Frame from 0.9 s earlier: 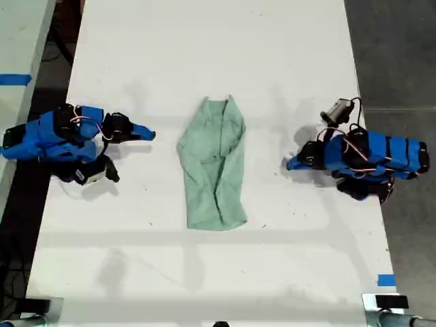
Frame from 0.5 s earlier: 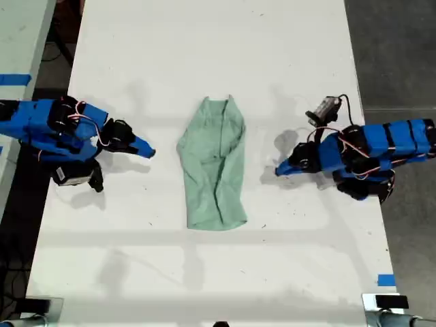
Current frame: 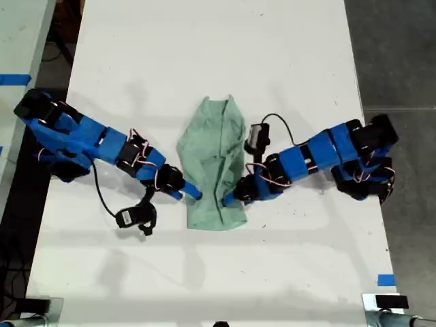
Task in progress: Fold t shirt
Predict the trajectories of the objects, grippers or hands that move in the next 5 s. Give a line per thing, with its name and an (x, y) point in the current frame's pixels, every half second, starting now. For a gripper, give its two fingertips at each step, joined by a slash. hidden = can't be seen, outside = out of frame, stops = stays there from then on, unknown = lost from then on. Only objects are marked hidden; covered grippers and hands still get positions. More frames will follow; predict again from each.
green t-shirt: (213, 166) (213, 166) (218, 142) (216, 138) stops
robot's left gripper: (189, 201)/(200, 201) (202, 211)/(203, 211) (202, 145)/(205, 145) (169, 77)/(172, 75) (154, 155)/(154, 155) (151, 160)/(151, 159) (153, 161)/(153, 161) (152, 137)/(155, 133) stops
robot's right gripper: (239, 199)/(254, 200) (235, 204)/(239, 204) (225, 149)/(230, 150) (281, 95)/(291, 101) (288, 160)/(289, 161) (289, 167)/(290, 168) (291, 169)/(291, 169) (292, 172)/(294, 172) stops

